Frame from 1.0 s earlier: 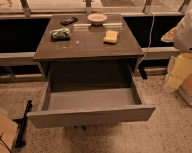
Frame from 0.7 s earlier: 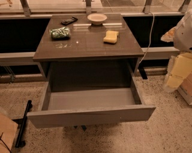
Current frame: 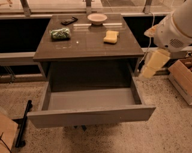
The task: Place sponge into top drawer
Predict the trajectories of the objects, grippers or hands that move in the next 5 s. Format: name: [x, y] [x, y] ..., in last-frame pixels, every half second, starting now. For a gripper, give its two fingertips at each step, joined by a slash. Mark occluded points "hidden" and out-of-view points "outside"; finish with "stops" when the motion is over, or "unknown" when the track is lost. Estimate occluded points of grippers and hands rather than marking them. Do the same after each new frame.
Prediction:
robot gripper: [141, 79]/[145, 33] [127, 67]/[133, 28] [123, 59]/[129, 25] [119, 55]/[127, 24] [113, 52]/[124, 26] [107, 50]/[121, 27] [104, 45]/[118, 27] [104, 42]/[116, 27] [103, 43]/[114, 29] [104, 42]/[112, 31] [106, 40]/[112, 32]

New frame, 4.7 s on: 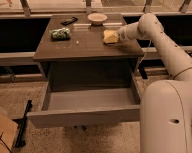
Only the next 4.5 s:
yellow sponge: [110, 36] [111, 35] [109, 39] [106, 47] [103, 55] [99, 73] [97, 84] [100, 88] stops
robot gripper: [105, 41]/[112, 33] [106, 40]/[112, 32] [106, 45]/[110, 36] [104, 54]/[108, 42] [103, 62]/[105, 48] [100, 81]/[101, 66] [98, 91]/[100, 78] [101, 95]/[103, 83] stops

